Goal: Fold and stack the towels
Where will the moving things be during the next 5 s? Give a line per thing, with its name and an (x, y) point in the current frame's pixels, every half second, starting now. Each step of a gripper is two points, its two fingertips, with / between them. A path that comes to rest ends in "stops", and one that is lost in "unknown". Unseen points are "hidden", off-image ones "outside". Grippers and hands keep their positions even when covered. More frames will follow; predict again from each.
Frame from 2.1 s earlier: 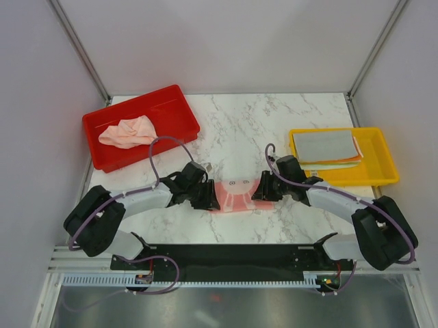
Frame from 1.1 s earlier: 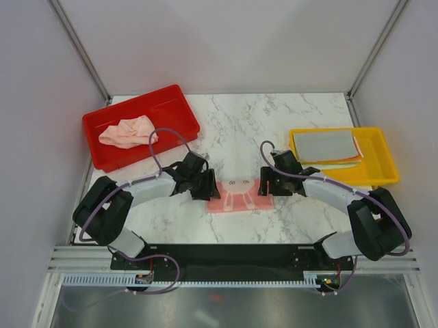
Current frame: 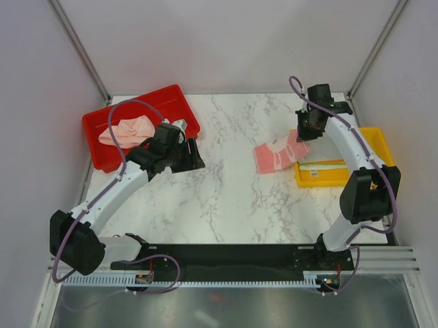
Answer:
coral towel with white pattern: (282, 152) (305, 142) (316, 138) (322, 140) (326, 142) stops
pale pink towel: (128, 133) (128, 133) (128, 133) (128, 133) (128, 133) (128, 132) (131, 126) (145, 93) (216, 196) (210, 196) (211, 196)
robot's left gripper: (191, 167)/(204, 165) (189, 173)/(202, 171) (189, 174)/(202, 172) (193, 161)/(206, 159) (193, 160)/(207, 158) (135, 127)/(150, 120) (142, 132)/(142, 132) (153, 90)/(153, 90) (202, 204)/(209, 204) (184, 197)/(198, 193) (177, 202)/(190, 196)
robot's right gripper: (300, 140)/(300, 140) (327, 131)/(327, 131) (341, 128)/(341, 128) (345, 139)/(345, 139) (352, 140)/(352, 140) (330, 127)/(347, 132) (283, 123)/(300, 125) (268, 143)/(284, 144) (266, 180)/(282, 180) (213, 207)/(227, 199) (219, 205)/(226, 202)

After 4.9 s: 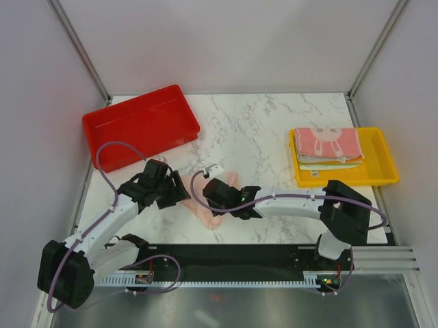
pale pink towel: (210, 196) (214, 197) (218, 197) (220, 197) (221, 198) (225, 201) stops
robot's left gripper: (176, 202)/(189, 196) (195, 201)/(207, 198) (218, 206)/(228, 205) (217, 198)/(226, 199) (223, 202)/(223, 202) (237, 198)/(247, 200) (187, 201)/(201, 199) (182, 201)/(196, 199) (207, 206)/(218, 206) (185, 200)/(195, 197) (172, 202)/(183, 198)
robot's right gripper: (212, 206)/(220, 202) (243, 212)/(249, 211) (236, 200)/(243, 199) (243, 196)/(250, 195) (247, 194)/(254, 193) (250, 185)/(258, 184) (223, 190)/(236, 189) (226, 198)/(226, 198) (251, 173)/(251, 173) (219, 194)/(228, 193) (218, 195)/(225, 194)

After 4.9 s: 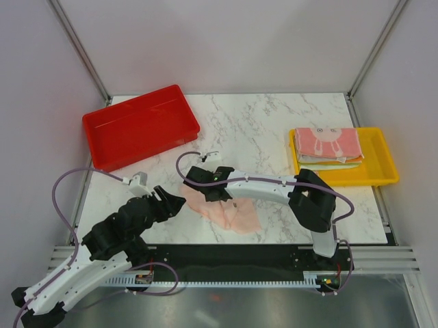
pale pink towel: (224, 202) (224, 202) (224, 202) (225, 202) (225, 202) (226, 202) (227, 200) (232, 189) (231, 188) stops
robot's left gripper: (174, 202)/(184, 198) (170, 201)/(180, 197) (169, 202)/(180, 197) (185, 211)/(197, 206) (190, 207)/(198, 201) (193, 203)/(202, 198) (195, 158)/(206, 154) (209, 192)/(219, 193) (226, 205)/(234, 212) (233, 201)/(241, 210) (232, 204)/(238, 211)
robot's right gripper: (214, 194)/(222, 192) (225, 195)/(230, 194) (228, 192)/(237, 189) (231, 174)/(239, 169) (225, 195)/(229, 191) (226, 196)/(228, 193) (232, 179)/(232, 179) (249, 154)/(249, 154) (249, 151)/(249, 151) (253, 152)/(253, 152) (254, 153)/(254, 153)

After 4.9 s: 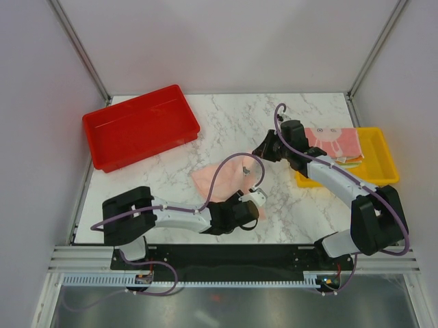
pale pink towel: (229, 185) (237, 182) (246, 176) (250, 166) (238, 161) (236, 160) (237, 172) (237, 177) (237, 181) stops
robot's left gripper: (232, 203)/(239, 211) (234, 204)/(234, 204) (223, 161)/(223, 161) (197, 130)/(197, 130) (204, 108)/(204, 108) (207, 110)/(207, 110) (207, 160)/(207, 160) (207, 171)/(207, 171) (206, 188)/(206, 188) (205, 189)/(205, 189) (205, 198)/(205, 198)
robot's right gripper: (254, 152)/(254, 152) (256, 154)/(256, 154) (277, 128)/(277, 128) (297, 98)/(297, 98) (252, 102)/(252, 102) (252, 104)/(252, 104) (261, 152)/(261, 152) (260, 170)/(260, 170) (264, 184)/(264, 184) (264, 191)/(266, 191) (267, 188)/(271, 188)

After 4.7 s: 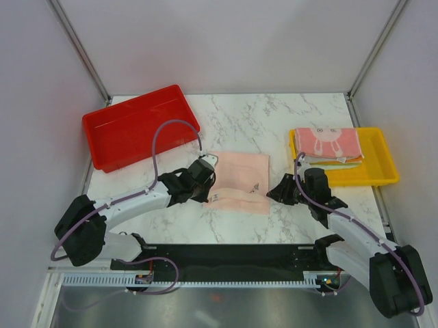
robot's left gripper: (206, 194)/(206, 194) (205, 200)/(205, 200) (196, 179)/(207, 181) (199, 169)/(209, 169) (206, 158)/(215, 158) (207, 160)/(215, 160) (206, 155)/(215, 155) (209, 154)/(216, 154) (208, 155)/(215, 156) (213, 156)/(213, 156) (208, 143)/(208, 143)
robot's right gripper: (267, 194)/(270, 195) (265, 190)/(271, 190) (265, 197)/(269, 198) (262, 182)/(269, 182) (262, 162)/(269, 164) (261, 160)/(266, 161) (263, 161)/(265, 161) (262, 160)/(264, 160) (261, 160)/(264, 161) (263, 160)/(263, 160) (275, 140)/(275, 140)

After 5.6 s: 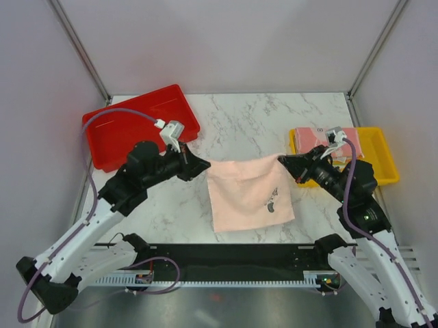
pale pink towel: (250, 193) (242, 181) (240, 176) stops
robot's left gripper: (210, 163)/(210, 163) (210, 149)/(210, 149) (196, 137)/(210, 136) (201, 201)/(214, 200) (207, 199)/(216, 197) (211, 198)/(211, 198) (211, 198)/(211, 198) (212, 195)/(212, 195) stops
robot's right gripper: (279, 157)/(279, 157) (259, 151)/(259, 151) (267, 140)/(274, 141) (274, 189)/(279, 190) (274, 190)/(278, 191) (273, 188)/(278, 190) (272, 190)/(274, 190) (275, 186)/(275, 186) (275, 185)/(275, 185) (275, 182)/(275, 182) (271, 179)/(271, 179)

